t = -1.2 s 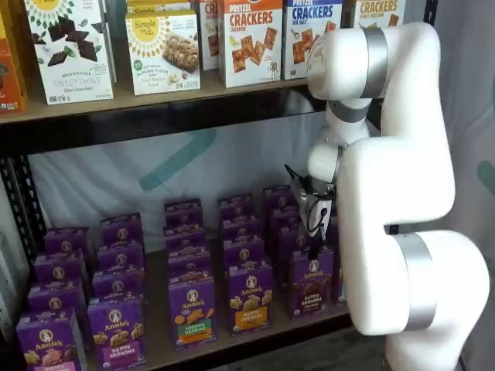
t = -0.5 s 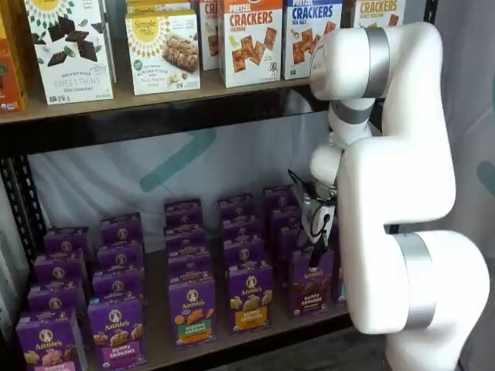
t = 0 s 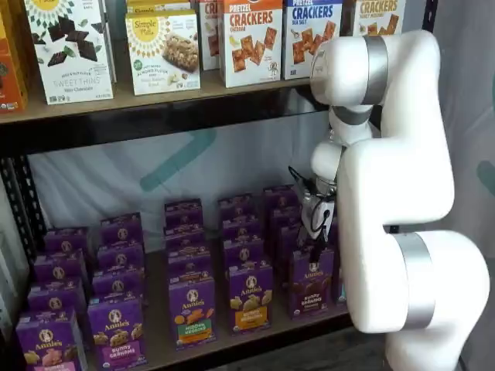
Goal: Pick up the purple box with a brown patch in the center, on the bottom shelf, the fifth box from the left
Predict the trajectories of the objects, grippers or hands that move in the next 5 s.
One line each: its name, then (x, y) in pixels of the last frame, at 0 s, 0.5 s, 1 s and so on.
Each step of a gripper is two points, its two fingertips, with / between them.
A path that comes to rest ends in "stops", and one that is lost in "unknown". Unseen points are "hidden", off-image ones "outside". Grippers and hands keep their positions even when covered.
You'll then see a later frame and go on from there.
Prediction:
robot gripper: (313, 263)/(305, 243) (314, 268)/(305, 248) (314, 271)/(306, 252) (315, 273)/(307, 254) (315, 273)/(308, 256) (314, 272)/(308, 259) (313, 272)/(309, 261) (313, 272)/(309, 263) (314, 271)/(310, 262) (316, 273)/(312, 264) (318, 274)/(313, 265)

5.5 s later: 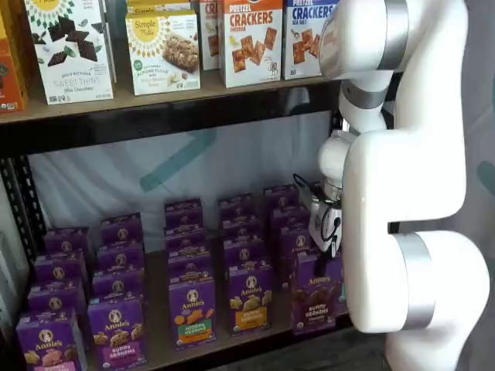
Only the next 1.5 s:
purple chocolate Bunny Grahams box: (316, 294) (321, 301) (325, 309) (327, 314)
robot gripper: (319, 276)/(315, 267) (324, 282)/(319, 273) (328, 288)/(323, 279) (330, 292)/(325, 282)

